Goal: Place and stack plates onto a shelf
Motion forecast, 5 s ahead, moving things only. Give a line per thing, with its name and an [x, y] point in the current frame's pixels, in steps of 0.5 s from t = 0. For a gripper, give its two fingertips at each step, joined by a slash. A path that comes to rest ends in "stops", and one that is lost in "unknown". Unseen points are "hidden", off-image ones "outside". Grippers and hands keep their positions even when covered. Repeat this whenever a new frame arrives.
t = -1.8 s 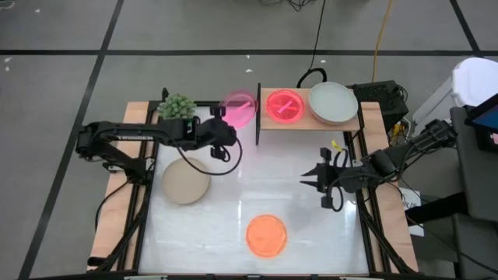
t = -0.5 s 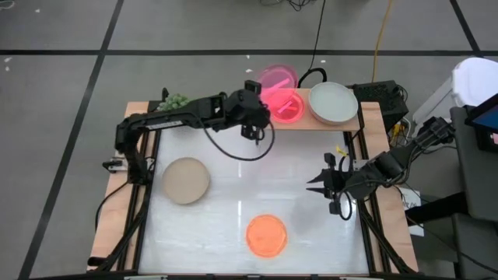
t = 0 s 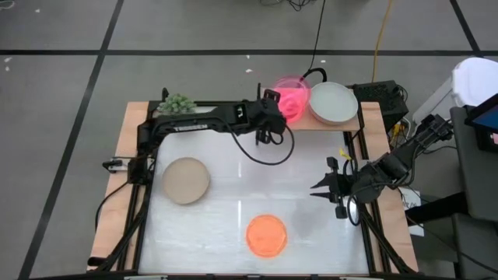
translucent pink plate: [290, 95] [292, 97] [289, 100] [288, 104] stops
robot's left gripper: [280, 112]/[280, 112] [282, 114]/[282, 115] [282, 116]/[282, 116] [282, 115]/[281, 117] [281, 115]/[281, 117] [282, 114]/[281, 118] [283, 118]/[282, 126] [269, 154]/[266, 162] [239, 184]/[237, 192] [215, 185]/[216, 193] [199, 187]/[204, 196]
robot's right gripper: [310, 194]/[310, 189] [311, 195]/[310, 190] [311, 195]/[310, 190] [311, 195]/[310, 191] [311, 195]/[310, 191] [311, 196]/[310, 191] [311, 196]/[310, 191] [308, 200]/[308, 195] [308, 202]/[307, 197] [306, 207]/[305, 202] [305, 212]/[304, 208]

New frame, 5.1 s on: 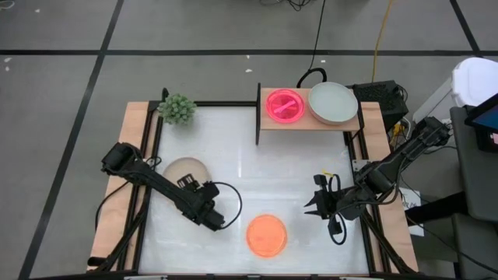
beige plate: [186, 180] [186, 180] [188, 180] [199, 177] [218, 174] [240, 182] [254, 191] [260, 193] [264, 191] [267, 190] [276, 181]
robot's left gripper: [197, 187]/[203, 196] [195, 189]/[202, 198] [199, 194]/[200, 196] [204, 196]/[204, 196] [216, 196]/[216, 197] [226, 200]/[225, 201] [233, 206]/[233, 206] [236, 202]/[235, 202] [238, 201]/[237, 201] [244, 194]/[241, 196] [252, 185]/[241, 197]
robot's right gripper: [305, 212]/[304, 208] [305, 212]/[304, 208] [305, 213]/[303, 208] [304, 213]/[303, 208] [296, 211]/[295, 207] [287, 207]/[286, 203] [283, 205]/[281, 201] [288, 207]/[285, 204] [286, 206]/[285, 205] [286, 206]/[286, 206] [293, 201]/[293, 201]

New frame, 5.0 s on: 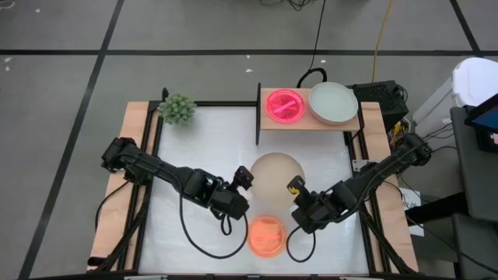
beige plate: [276, 180] [296, 154] [316, 121] [331, 96] [335, 91] [335, 95] [335, 99] stops
robot's left gripper: [252, 184]/[242, 197] [244, 181]/[238, 199] [242, 178]/[237, 196] [246, 189]/[241, 207] [246, 200]/[239, 219] [246, 200]/[239, 219] [246, 200]/[239, 219] [245, 199]/[238, 217] [247, 202]/[240, 219] [247, 206]/[239, 222] [246, 218]/[236, 233]
robot's right gripper: [294, 201]/[294, 201] [309, 179]/[309, 179] [322, 146]/[322, 146] [334, 124]/[334, 124] [336, 114]/[336, 114] [334, 117]/[334, 117] [333, 120]/[333, 120] [333, 119]/[333, 115] [333, 122]/[334, 114] [327, 137]/[328, 129] [316, 174]/[315, 165]

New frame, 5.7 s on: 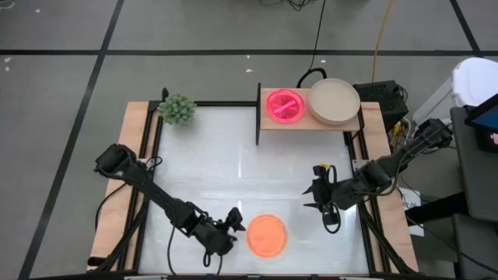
translucent orange plate: [266, 236] [266, 236] [266, 236] [267, 233] [270, 227] [273, 210] [278, 177] [289, 146] [300, 117] [298, 104] [292, 96]
robot's left gripper: [245, 230]/[237, 239] [250, 235]/[243, 241] [253, 231]/[246, 236] [250, 236]/[248, 237] [253, 235]/[253, 235] [258, 223]/[258, 223] [261, 189]/[261, 189] [273, 160]/[273, 160] [290, 136]/[290, 136] [287, 112]/[287, 112] [284, 110]/[284, 110]

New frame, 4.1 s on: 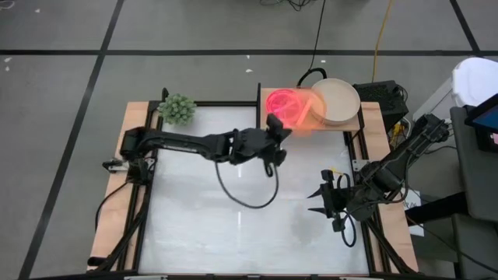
translucent orange plate: [303, 111] [297, 103] [291, 94] [288, 98] [287, 104] stops
robot's left gripper: [291, 129]/[291, 129] [284, 108]/[284, 109] [284, 112]/[284, 112] [283, 117]/[283, 117] [283, 120]/[282, 120] [283, 117]/[283, 119] [284, 114]/[285, 125] [273, 128]/[275, 137] [244, 159]/[244, 164] [219, 158]/[219, 162] [207, 162]/[207, 162]
robot's right gripper: [309, 209]/[307, 199] [309, 208]/[307, 198] [308, 203]/[307, 194] [308, 204]/[307, 194] [308, 204]/[307, 194] [308, 204]/[307, 194] [308, 204]/[307, 194] [306, 201]/[305, 191] [304, 193]/[304, 187] [308, 184]/[308, 184] [312, 180]/[312, 180]

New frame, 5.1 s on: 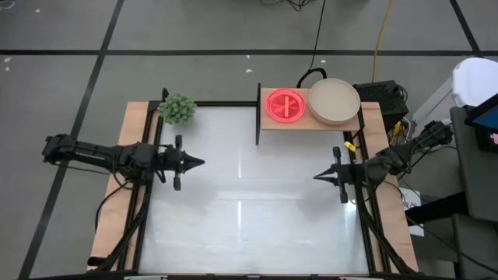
robot's left gripper: [205, 163]/[205, 163] [200, 162]/[200, 162] [200, 162]/[200, 162] [200, 160]/[200, 160] [200, 160]/[200, 160] [199, 160]/[199, 161] [196, 159]/[196, 159] stops
robot's right gripper: [313, 179]/[313, 179] [312, 177]/[312, 177] [308, 176]/[308, 176] [306, 172]/[306, 172] [305, 167]/[305, 167] [306, 168]/[306, 168] [308, 166]/[308, 166] stops

